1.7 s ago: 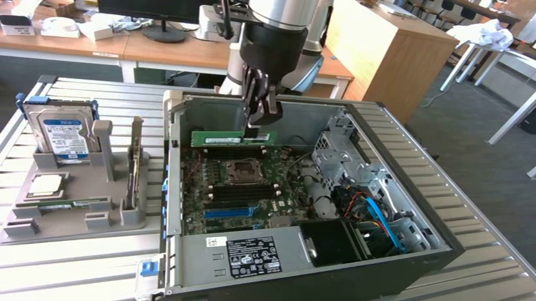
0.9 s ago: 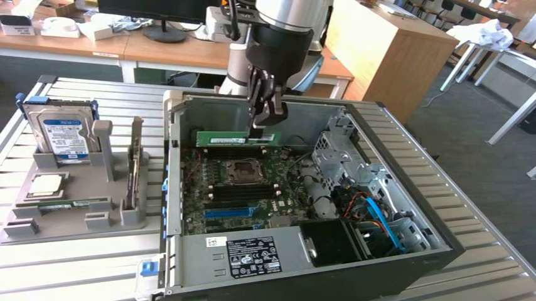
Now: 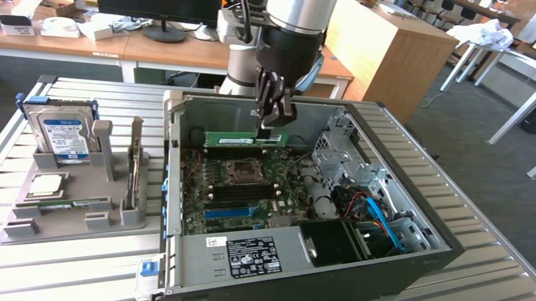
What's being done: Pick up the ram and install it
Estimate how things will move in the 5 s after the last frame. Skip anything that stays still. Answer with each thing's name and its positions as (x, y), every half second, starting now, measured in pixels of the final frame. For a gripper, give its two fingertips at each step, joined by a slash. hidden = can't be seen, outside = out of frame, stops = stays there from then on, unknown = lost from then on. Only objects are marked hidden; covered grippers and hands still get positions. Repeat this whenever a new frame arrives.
green RAM stick: (245, 140) (249, 140) (253, 140) (256, 141) (260, 141) (261, 141) (261, 140) (260, 137) (259, 134) stops
gripper: (260, 136)/(261, 137) (264, 137)/(264, 137) (268, 137)/(268, 138) (272, 138)/(272, 138) (275, 138)/(275, 139) (275, 138)/(275, 139) (274, 137)/(275, 137) (273, 134)/(274, 134) (272, 131)/(272, 132) stops

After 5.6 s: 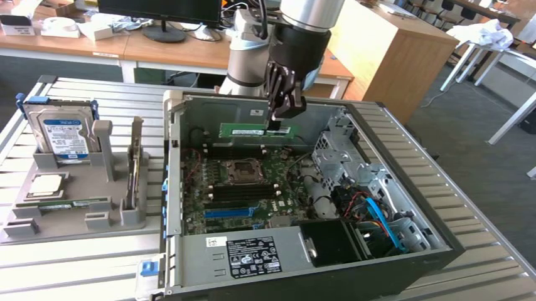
green RAM stick: (257, 131) (257, 134) (256, 138) (255, 141) (255, 143) (254, 145) (254, 146) (253, 147) stops
gripper: (271, 128)/(271, 129) (270, 131)/(270, 131) (269, 134)/(269, 135) (268, 137)/(269, 138) (267, 140)/(268, 141) (267, 143)/(267, 143) (266, 145)/(266, 145) stops

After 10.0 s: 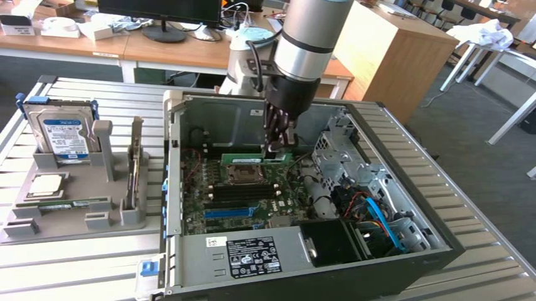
green RAM stick: (256, 159) (256, 161) (256, 163) (255, 165) (255, 166) (255, 167) (254, 169) (254, 171) stops
gripper: (268, 157)/(268, 158) (267, 159)/(267, 160) (267, 161)/(267, 162) (266, 163)/(266, 164) (266, 165)/(266, 165) (265, 166)/(265, 167) (265, 168)/(265, 168) (264, 169)/(264, 170) stops

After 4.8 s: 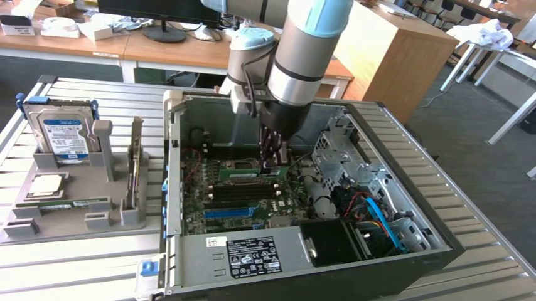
green RAM stick: (253, 174) (253, 175) (252, 177) (252, 178) (251, 179) (251, 180) (251, 181) stops
gripper: (263, 172)/(263, 173) (263, 174)/(263, 174) (262, 175)/(263, 176) (262, 177)/(262, 177) (261, 178)/(262, 179) (261, 180)/(261, 180) (260, 181)/(261, 181) stops

